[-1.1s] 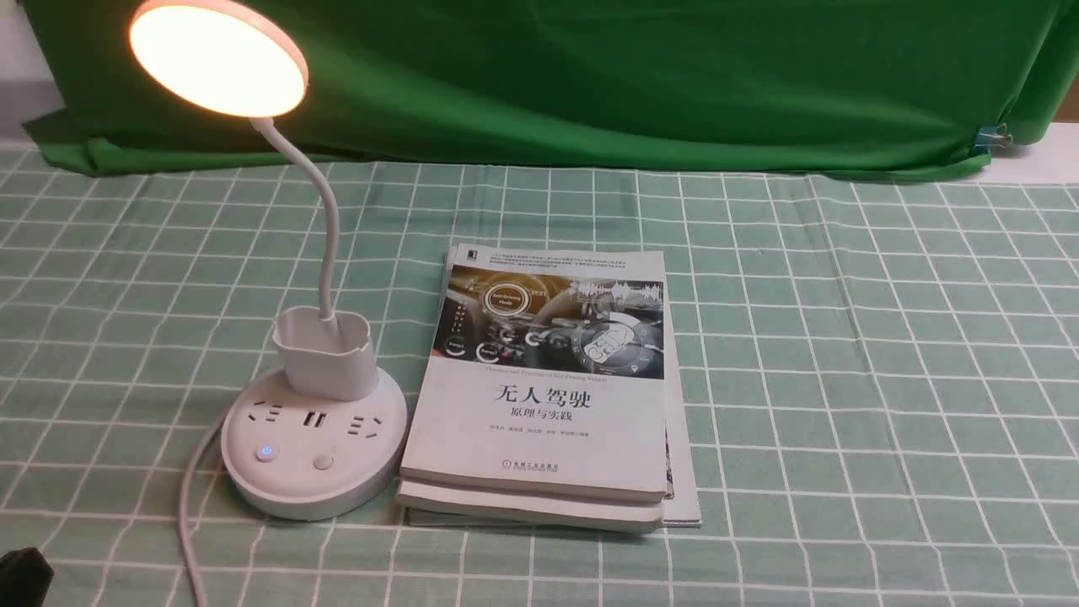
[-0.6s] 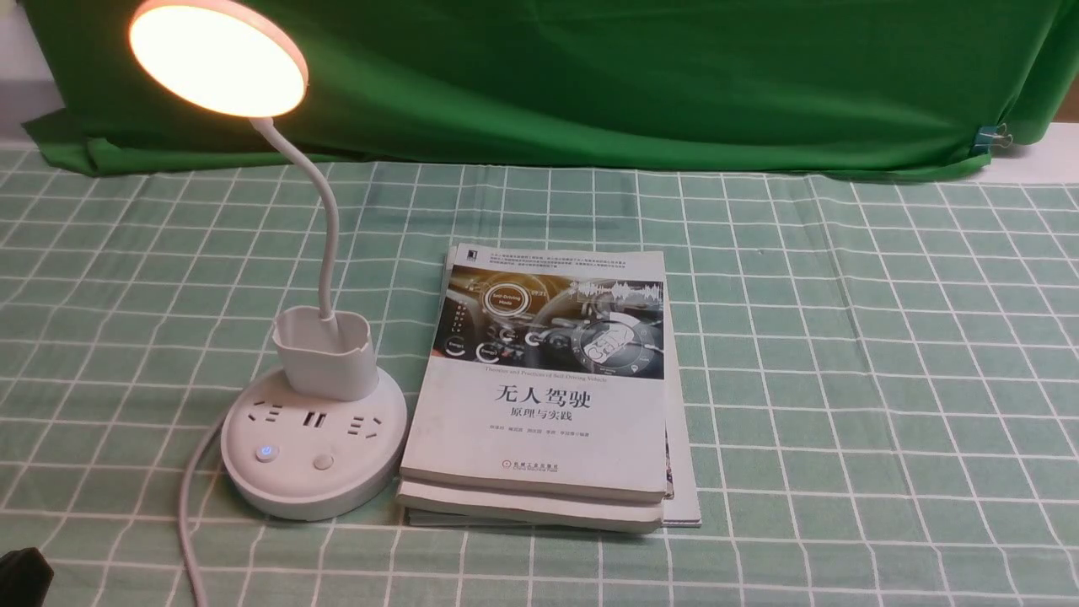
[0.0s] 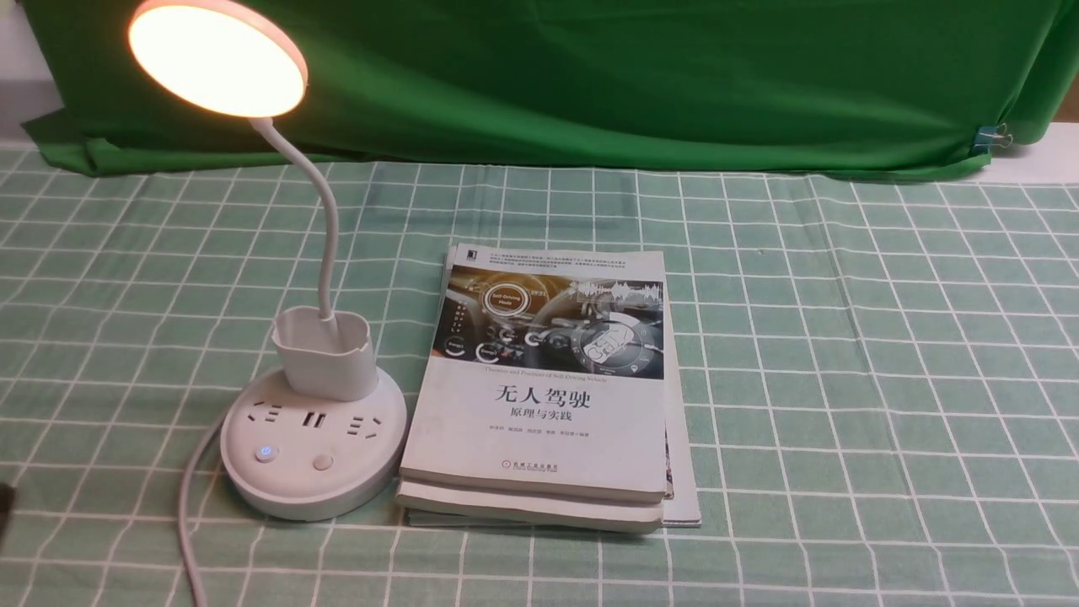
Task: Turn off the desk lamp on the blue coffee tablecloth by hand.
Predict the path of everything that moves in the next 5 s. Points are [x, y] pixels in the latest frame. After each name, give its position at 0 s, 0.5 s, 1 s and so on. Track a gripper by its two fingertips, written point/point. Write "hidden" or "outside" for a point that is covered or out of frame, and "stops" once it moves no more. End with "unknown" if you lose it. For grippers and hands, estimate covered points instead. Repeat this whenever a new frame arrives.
robot's left gripper: outside [11, 453]/[14, 451] [182, 496]/[185, 496] [281, 463]/[284, 464] [310, 470]/[313, 470] [325, 472]/[328, 472] [328, 479]/[330, 480] [320, 454]/[323, 454] [327, 476]/[330, 477] [320, 439]/[323, 439] [315, 426]/[318, 427]

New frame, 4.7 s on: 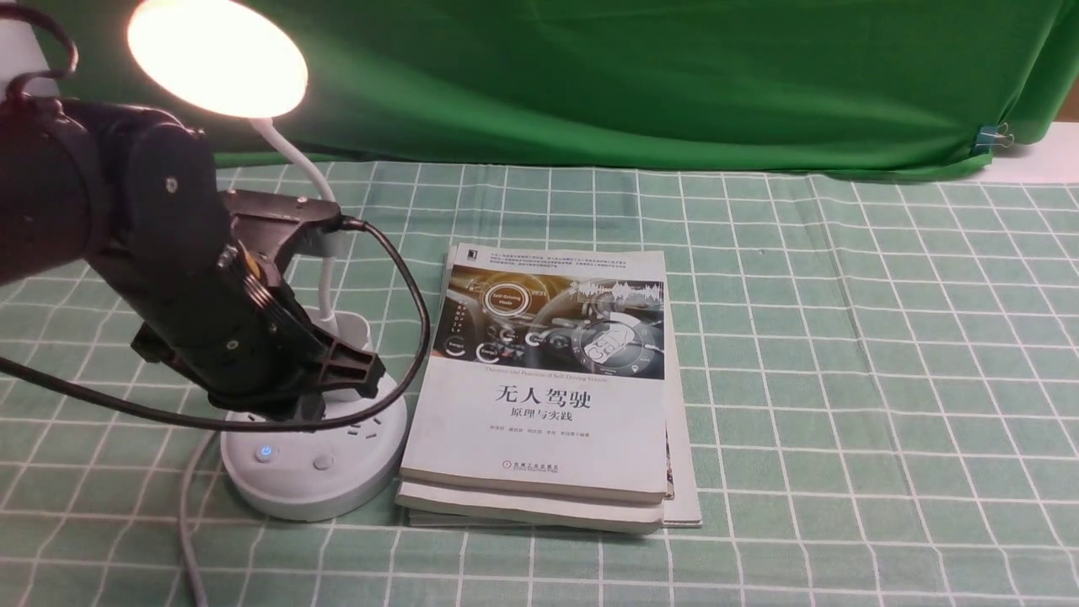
robot's left gripper: [314, 427]/[317, 427] [318, 438]/[321, 439] [325, 478]/[328, 478] [325, 480]/[328, 481] [321, 467]/[324, 468] [232, 403]/[235, 404] [124, 460]/[128, 461] [134, 520]/[137, 521] [29, 533]/[33, 533] outside outside

